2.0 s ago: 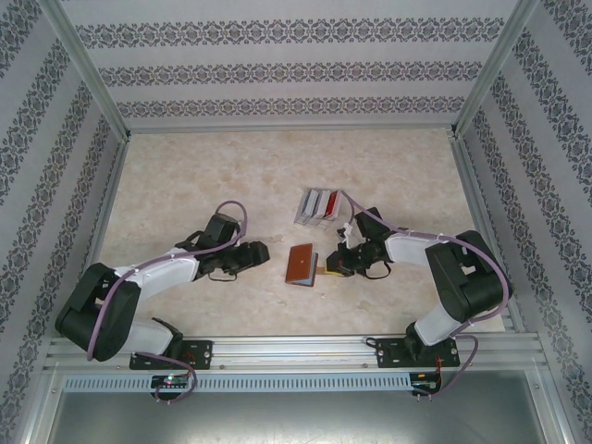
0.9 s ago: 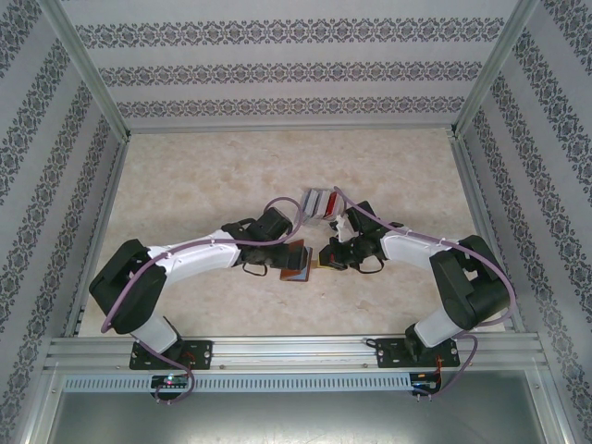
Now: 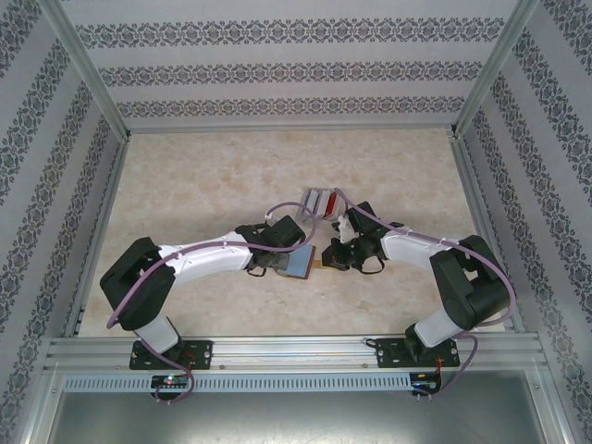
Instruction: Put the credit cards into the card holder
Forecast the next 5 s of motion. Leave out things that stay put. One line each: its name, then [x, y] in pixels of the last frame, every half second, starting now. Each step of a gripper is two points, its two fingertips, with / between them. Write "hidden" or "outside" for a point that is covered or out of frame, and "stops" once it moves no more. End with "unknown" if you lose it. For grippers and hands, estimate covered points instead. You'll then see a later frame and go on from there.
brown leather card holder: [295, 261] [299, 263] [300, 263] [299, 263] [298, 262] [303, 260] stops
robot's left gripper: [269, 253]/[278, 255] [278, 258]/[278, 258] [280, 263]/[280, 263] [281, 265]/[283, 264] [268, 263]/[279, 259] [264, 269]/[270, 268] [263, 267]/[276, 265] [247, 252]/[263, 247] [249, 251]/[268, 246] [259, 249]/[282, 244] [259, 252]/[281, 247]
robot's right gripper: [322, 265]/[322, 265] [333, 265]/[341, 266] [325, 243]/[336, 244] [298, 261]/[305, 262] [300, 265]/[305, 265] [305, 261]/[311, 260] [306, 247]/[316, 246] [293, 266]/[312, 260] [308, 223]/[339, 218] [331, 204]/[355, 208] [324, 195]/[340, 201]

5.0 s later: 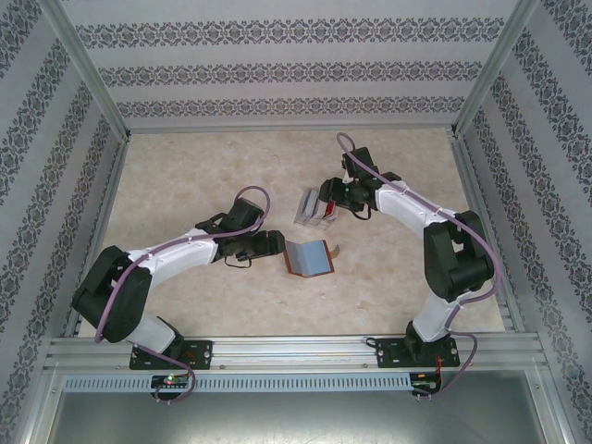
white card with black stripe: [335, 205] [335, 205] [335, 205] [334, 205] [332, 205] [329, 204] [329, 204] [328, 204] [329, 203] [337, 219] [319, 262]
robot's right gripper: [324, 196]/[340, 201] [324, 194]/[343, 201] [325, 204]/[337, 210] [326, 204]/[337, 209] [327, 199]/[338, 204] [324, 199]/[334, 204] [325, 199]/[331, 202] [328, 200]/[330, 201] [333, 200]/[333, 201] [341, 219]/[342, 219] [323, 258]/[324, 258]

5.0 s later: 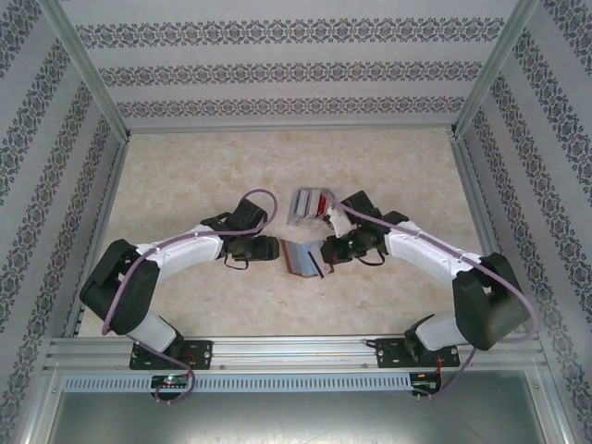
brown leather card holder: [307, 258] [307, 259] [306, 260] [300, 262] [299, 262] [299, 264] [299, 266] [298, 269] stops
white card with black stripe: [319, 262] [314, 260] [308, 258] [306, 258] [303, 260] [300, 262] [294, 264] [289, 268] [286, 270] stops
robot's left gripper: [254, 254]/[274, 253] [252, 255]/[270, 254] [262, 253]/[279, 251] [262, 259]/[268, 259] [264, 259]/[268, 259] stops
robot's right gripper: [323, 257]/[324, 257] [321, 255]/[321, 255] [315, 254]/[315, 254] [312, 254]/[313, 254] [309, 256]/[310, 256] [305, 259]/[306, 259] [303, 257]/[304, 257] [295, 265]/[299, 266] [297, 267]/[302, 268] [284, 277]/[291, 276] [290, 272]/[302, 270]

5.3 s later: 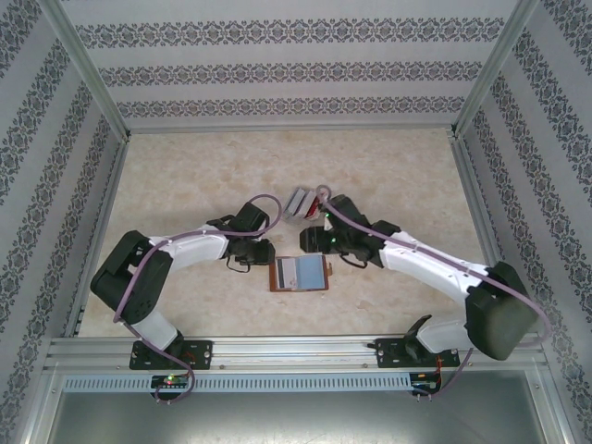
robot's left gripper: [264, 259]/[271, 259] [261, 255]/[272, 255] [261, 269]/[271, 268] stops
robot's right gripper: [304, 241]/[322, 241] [312, 227]/[329, 230] [305, 276]/[324, 278] [304, 279]/[320, 280] [306, 278]/[320, 278] [307, 279]/[318, 279] [306, 278]/[314, 278] [300, 277]/[314, 277] [281, 272]/[293, 273] [268, 266]/[280, 266] [298, 279]/[315, 278]

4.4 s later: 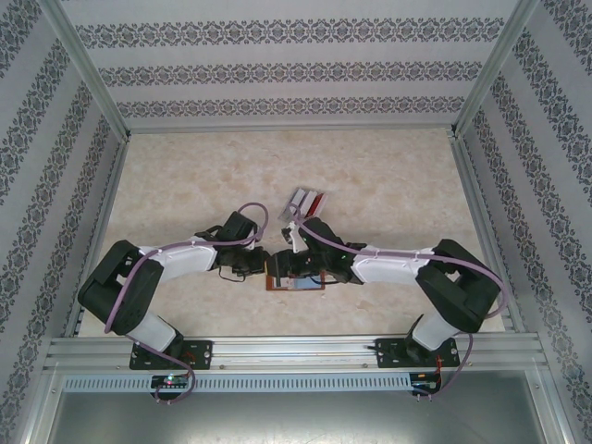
clear plastic card tray: [303, 206] [303, 206] [303, 206] [303, 206] [303, 206] [303, 206] hidden [303, 206] [303, 206] [309, 207] [317, 209]
red credit card: [314, 205] [314, 205] [314, 205] [314, 205] [314, 205] [314, 205] hidden hidden [314, 207] [320, 207] [330, 206]
robot's left gripper: [265, 269]/[271, 268] [265, 267]/[271, 266] [264, 270]/[269, 269] [265, 269]/[270, 268] [255, 267]/[262, 265] [240, 263]/[246, 260] [223, 249]/[232, 243] [217, 235]/[227, 230] [216, 228]/[228, 225] [221, 236]/[232, 235] [222, 240]/[234, 238]
robot's right gripper: [265, 269]/[275, 270] [294, 274]/[311, 273] [292, 276]/[307, 276] [269, 271]/[282, 271] [252, 268]/[264, 268] [236, 262]/[248, 261] [224, 245]/[237, 243] [264, 210]/[277, 207] [309, 197]/[331, 201] [317, 206]/[336, 210] [334, 205]/[346, 207]

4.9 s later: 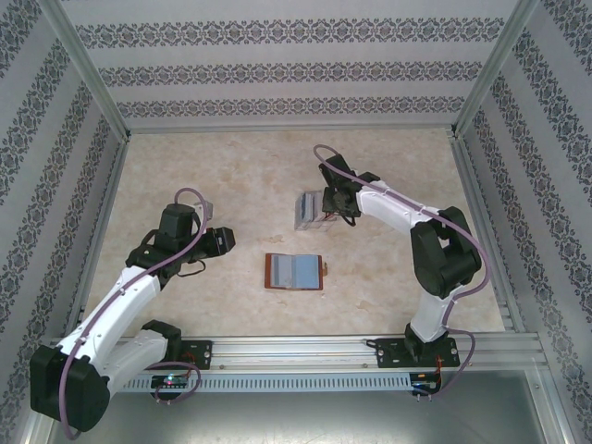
red credit card: [329, 206] [333, 207] [337, 207] [340, 207] [335, 214] [322, 245] [308, 272] [304, 272] stops
robot's left gripper: [222, 239]/[234, 237] [224, 243]/[234, 241] [224, 244]/[235, 242] [225, 245]/[235, 243] [236, 252]/[246, 250] [256, 274]/[266, 274] [260, 282]/[266, 282] [261, 280]/[263, 280] [263, 276]/[263, 276] stops
robot's right gripper: [332, 205]/[345, 207] [342, 204]/[351, 204] [348, 206]/[350, 205] [348, 203]/[349, 203] [348, 208]/[348, 208] [329, 261]/[330, 261] [315, 275]/[316, 275] [311, 274]/[311, 274] stops

